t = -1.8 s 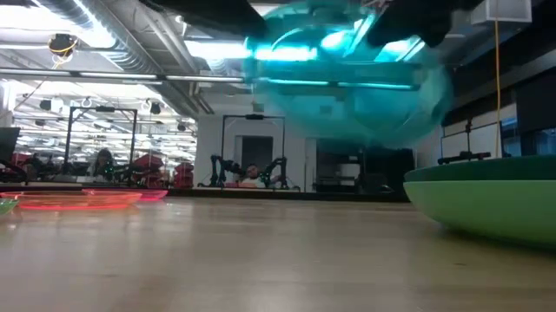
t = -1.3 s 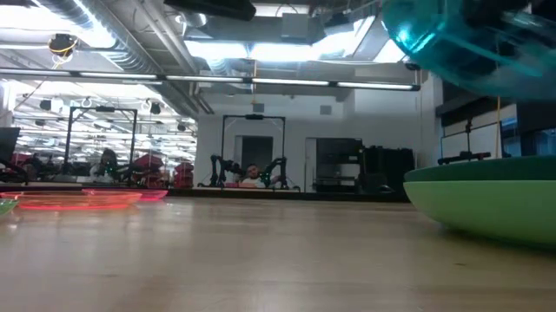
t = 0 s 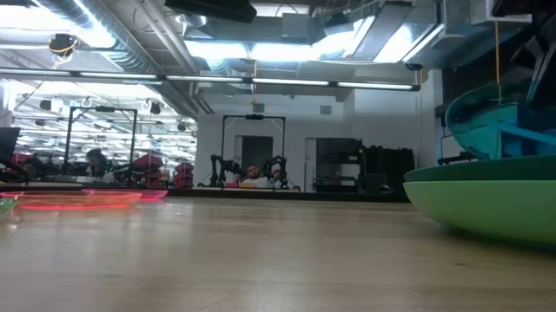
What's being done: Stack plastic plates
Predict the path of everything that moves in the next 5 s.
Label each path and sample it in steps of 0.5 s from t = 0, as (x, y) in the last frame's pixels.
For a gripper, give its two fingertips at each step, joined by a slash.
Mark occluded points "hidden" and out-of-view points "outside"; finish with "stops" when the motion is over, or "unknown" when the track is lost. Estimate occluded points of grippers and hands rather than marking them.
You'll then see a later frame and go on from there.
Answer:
translucent orange plate: (71, 200) (71, 200) (71, 200) (74, 198) (82, 194) (89, 189) (149, 174) (214, 152) (268, 130) (290, 113) (311, 97)
robot's left gripper: (252, 18)/(245, 10) (251, 21)/(244, 13) (170, 121)/(166, 122) (128, 166)/(129, 174) (111, 192)/(112, 201) (109, 203)/(109, 204) (145, 172)/(145, 172) (213, 138)/(212, 138) (223, 120)/(223, 120) (226, 109)/(226, 109) (226, 89)/(214, 91)
robot's right gripper: (538, 94)/(538, 95) outside/(546, 114) (468, 14)/(454, 34) (465, 54)/(450, 67) (464, 54)/(450, 67) (461, 53)/(448, 66) (456, 52)/(443, 63) (406, 59)/(385, 64) (335, 83)/(321, 83) (332, 117)/(321, 112) (328, 91)/(327, 91)

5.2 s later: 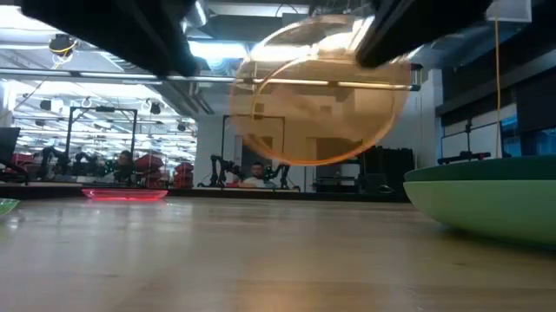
translucent orange plate: (320, 90) (475, 108) (522, 142) hidden hidden hidden hidden hidden hidden hidden hidden
translucent pink plate: (125, 194) (125, 194) (125, 194) (125, 194) (125, 194) (125, 194) (125, 194) (162, 177) (208, 156) (250, 127) (268, 93)
robot's left gripper: (194, 75)/(175, 76) (181, 58)/(160, 57) (186, 59)/(165, 58) (201, 68)/(189, 70) (194, 100)/(194, 103) (139, 176)/(142, 180) (142, 190)/(143, 194) (139, 200)/(139, 200) (194, 173)/(194, 173) (233, 106)/(233, 106) (217, 63)/(217, 63)
robot's right gripper: (360, 54)/(360, 53) outside outside outside/(529, 47) (495, 36)/(460, 42) (486, 61)/(454, 63) (486, 61)/(454, 62) (475, 57)/(446, 58) (466, 57)/(440, 56) (408, 67)/(391, 62) (343, 25)/(327, 31)

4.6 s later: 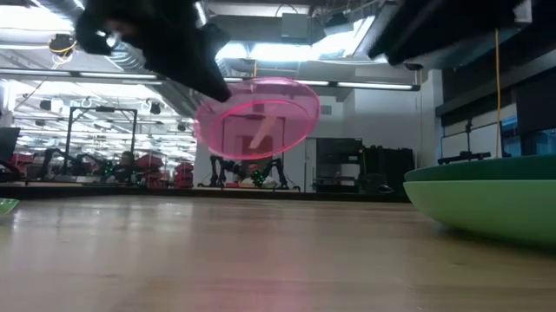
translucent pink plate: (257, 119) (270, 87) (325, 85) (407, 103) (490, 121) (521, 137) hidden hidden hidden hidden hidden
translucent green plate: (4, 206) (4, 206) (4, 206) (4, 206) (4, 206) (4, 206) (4, 206) (4, 206) (4, 206) (18, 183) (40, 144)
robot's left gripper: (227, 98)/(227, 98) (216, 61)/(216, 61) (219, 50)/(219, 50) (220, 39)/(207, 33) (190, 32)/(173, 22) (205, 23)/(190, 12) (156, 78)/(126, 59) (2, 162)/outside outside outside (6, 197)/(6, 197)
robot's right gripper: (390, 51)/(373, 47) (337, 27)/(321, 33) (329, 51)/(325, 51) (350, 26)/(349, 26) outside outside outside outside outside outside/(553, 88) outside/(534, 83)

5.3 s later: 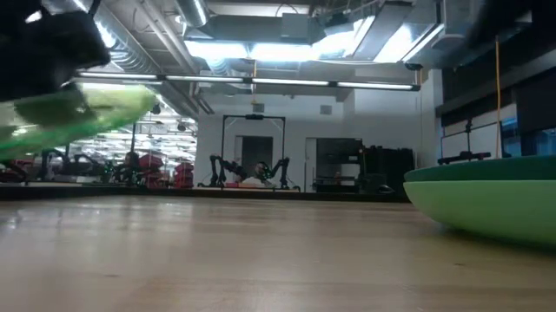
translucent green plate: (54, 121) (101, 95) (149, 69) (172, 47) (159, 29) (212, 12) (367, 31) (497, 93) (523, 131) hidden hidden
robot's left gripper: (82, 139)/(81, 139) (138, 81)/(138, 81) (174, 99)/(174, 99) (207, 110)/(207, 110) (209, 110)/(208, 106) (196, 102)/(188, 85) (185, 84)/(182, 74) (182, 85)/(179, 75) (185, 82)/(182, 72) (184, 81)/(180, 70) (213, 40)/(206, 27)
robot's right gripper: (551, 11)/(475, 40) outside (285, 34)/outside (285, 38)/outside (277, 23)/(267, 9) outside outside outside outside outside/(552, 36) (504, 15)/(481, 25)

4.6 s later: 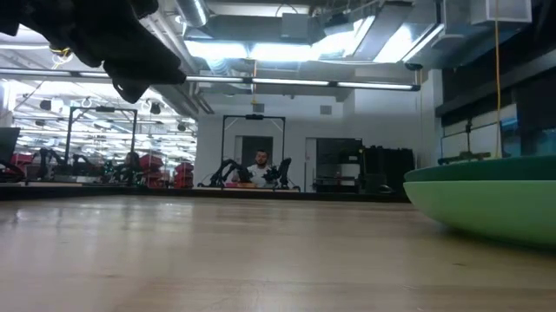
robot's left gripper: (184, 78)/(180, 67) (222, 42)/(215, 31) (239, 40)/(237, 37) (203, 51)/(203, 51) (163, 66)/(163, 66) (145, 64)/(145, 64) (149, 82)/(149, 82) stops
robot's right gripper: outside/(552, 24) (474, 25)/(455, 35) (409, 51)/(400, 60) (413, 37)/(412, 38) (409, 62)/(409, 62) (425, 84)/(425, 84) (428, 103)/(427, 103) stops

